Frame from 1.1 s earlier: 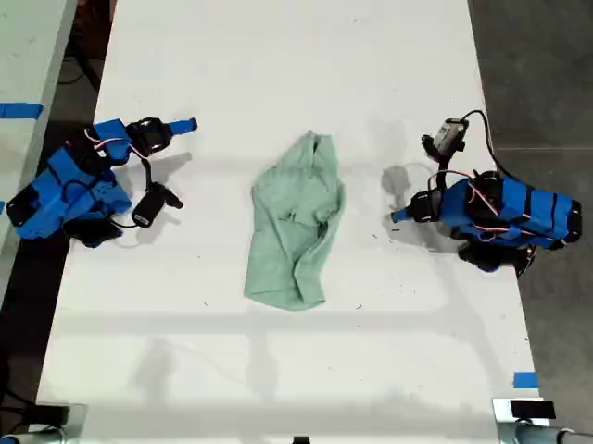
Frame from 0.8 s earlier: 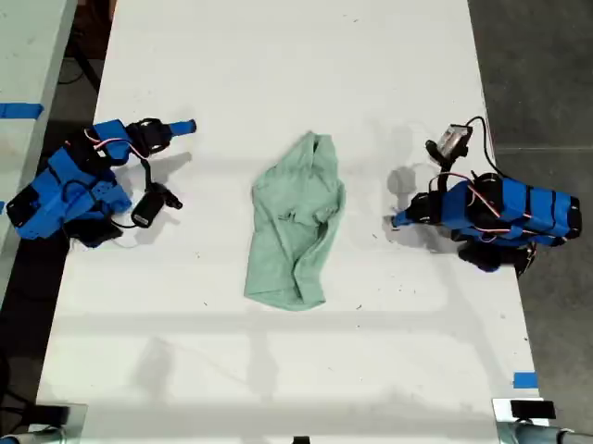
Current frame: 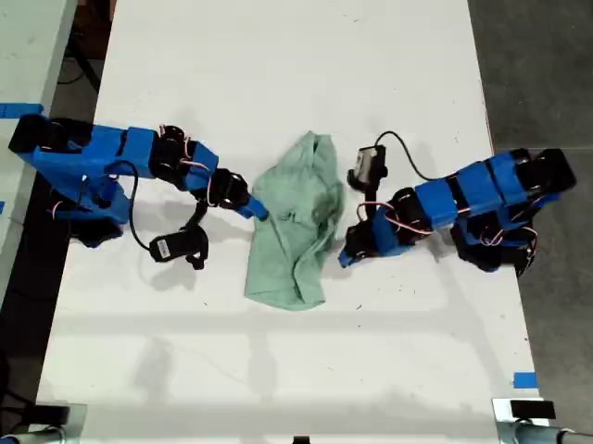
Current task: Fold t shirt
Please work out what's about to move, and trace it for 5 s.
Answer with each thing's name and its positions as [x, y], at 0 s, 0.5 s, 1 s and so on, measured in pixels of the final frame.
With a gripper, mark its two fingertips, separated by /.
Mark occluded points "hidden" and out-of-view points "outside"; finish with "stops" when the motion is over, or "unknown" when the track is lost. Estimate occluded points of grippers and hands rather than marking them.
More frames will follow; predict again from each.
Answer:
green t-shirt: [295, 225] [295, 225] [295, 225] [300, 232] [303, 214] [306, 200] [309, 193] stops
robot's left gripper: [262, 213]/[268, 214] [260, 288]/[273, 295] [271, 297]/[273, 298] [283, 303]/[283, 303] [290, 232]/[290, 232] [271, 134]/[289, 136] [219, 56]/[220, 56] [215, 162]/[215, 162] [204, 177]/[204, 177] stops
robot's right gripper: [346, 259]/[343, 259] [314, 279]/[285, 289] [325, 289]/[298, 298] [328, 302]/[327, 303] [321, 254]/[320, 255] [356, 161]/[340, 162] [400, 161]/[393, 159] [394, 235]/[394, 235] [398, 224]/[396, 225] stops

